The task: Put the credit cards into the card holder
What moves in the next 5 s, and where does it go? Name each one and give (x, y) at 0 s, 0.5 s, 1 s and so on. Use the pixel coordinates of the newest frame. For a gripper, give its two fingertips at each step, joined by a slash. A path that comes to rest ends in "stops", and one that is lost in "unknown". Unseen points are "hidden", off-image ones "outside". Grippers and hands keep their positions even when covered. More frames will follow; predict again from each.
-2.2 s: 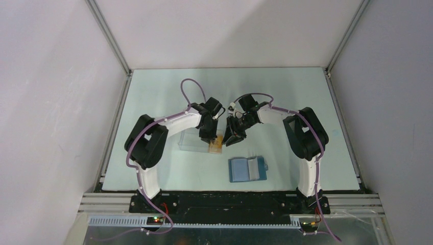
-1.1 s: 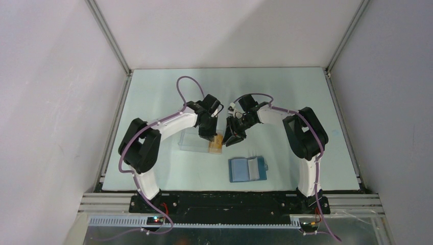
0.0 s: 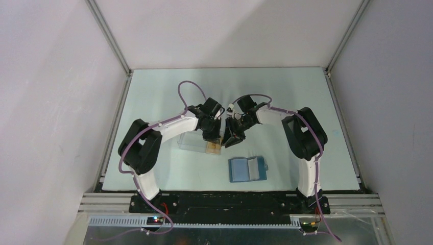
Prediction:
orange credit card: (214, 143) (220, 136) (226, 128) (232, 127) (239, 141) (251, 158) (253, 159) (252, 162) (251, 166) (251, 170) (247, 171)
robot's left gripper: (219, 143)/(219, 143) (217, 126)/(217, 126) (225, 125)/(225, 125) (228, 122)/(228, 122) (219, 142)/(225, 138) (222, 166)/(229, 163) (226, 168)/(228, 168) (228, 170)/(228, 170) (229, 170)/(229, 170) stops
robot's right gripper: (222, 145)/(225, 147) (224, 135)/(232, 137) (232, 129)/(234, 132) (231, 122)/(231, 122) (240, 139)/(240, 139) (254, 161)/(254, 161) (254, 159)/(254, 159) (253, 161)/(253, 161) (252, 166)/(252, 166) (252, 170)/(252, 170) (249, 171)/(249, 171)

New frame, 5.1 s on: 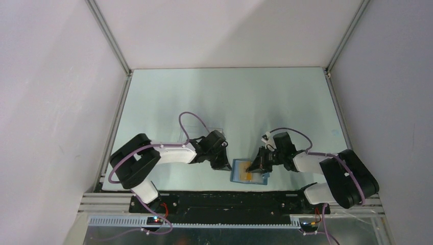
orange credit card: (246, 171) (243, 171) (244, 171) (238, 172) (233, 172) (230, 171) hidden hidden hidden hidden hidden
blue card holder: (250, 172) (245, 172) (246, 172) (241, 173) (237, 173) (237, 173) (232, 172) (226, 170) (226, 170) (227, 169) (230, 171)
robot's left gripper: (231, 169)/(231, 169) (226, 167)/(226, 167) (226, 167)/(226, 167) (219, 166)/(222, 164) (217, 167)/(223, 163) (221, 166)/(225, 164) (230, 164)/(234, 162) (237, 169)/(241, 167) (215, 156)/(221, 152) (202, 172)/(207, 168) (226, 165)/(231, 163)
robot's right gripper: (247, 171)/(247, 171) (241, 169)/(245, 171) (241, 169)/(248, 172) (235, 170)/(239, 172) (237, 172)/(240, 173) (234, 175)/(234, 175) (230, 169)/(231, 169) (236, 169)/(239, 170) stops

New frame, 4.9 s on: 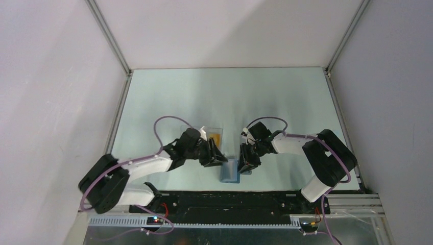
robot's left gripper: (222, 163)/(227, 161) (238, 171)/(241, 170) (240, 167)/(242, 166) (226, 163)/(228, 162) (220, 170)/(220, 170) (226, 170)/(226, 170) (230, 171)/(230, 171) (230, 171)/(230, 171) (230, 171)/(230, 171) (232, 170)/(235, 169) (236, 170)/(237, 170)
robot's right gripper: (237, 171)/(240, 171) (238, 170)/(241, 170) (238, 156)/(245, 158) (243, 160)/(250, 162) (250, 166)/(252, 167) (247, 172)/(248, 172) (243, 173)/(244, 174) (244, 171)/(245, 171) (241, 167)/(242, 168) stops

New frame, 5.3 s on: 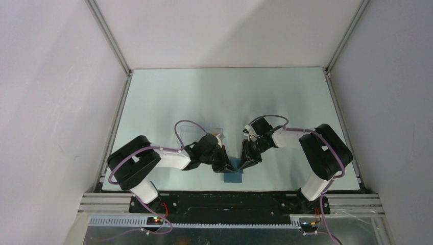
blue card holder: (233, 170) (232, 170) (231, 170) (230, 170) (230, 170) (229, 171) (228, 171) (226, 171) (225, 171) stops
robot's left gripper: (236, 171)/(236, 171) (235, 167)/(235, 167) (231, 167)/(231, 167) (232, 167)/(232, 167) (233, 167)/(233, 167) (232, 168)/(232, 168) (231, 168)/(231, 168) (229, 169)/(229, 169) (226, 168)/(226, 168) stops
robot's right gripper: (239, 168)/(240, 168) (235, 162)/(242, 164) (237, 163)/(244, 165) (235, 165)/(240, 167) (235, 166)/(239, 168) (235, 168)/(238, 169) (234, 169)/(237, 170) (232, 170)/(235, 171) (230, 171)/(234, 172) (229, 171)/(233, 173) (227, 173)/(231, 175)

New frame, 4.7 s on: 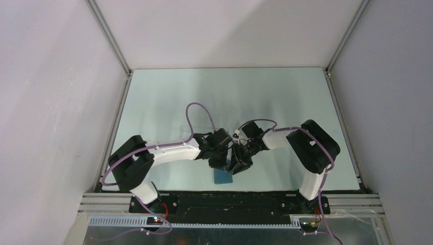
robot's left gripper: (225, 169)/(225, 169) (224, 169)/(224, 169) (219, 169)/(219, 169) (219, 169)/(219, 169) (219, 169)/(219, 169) (217, 168)/(218, 168) (206, 173)/(217, 171) stops
robot's right gripper: (229, 172)/(232, 173) (226, 173)/(231, 174) (232, 164)/(235, 165) (226, 165)/(226, 165) (222, 171)/(222, 171) stops

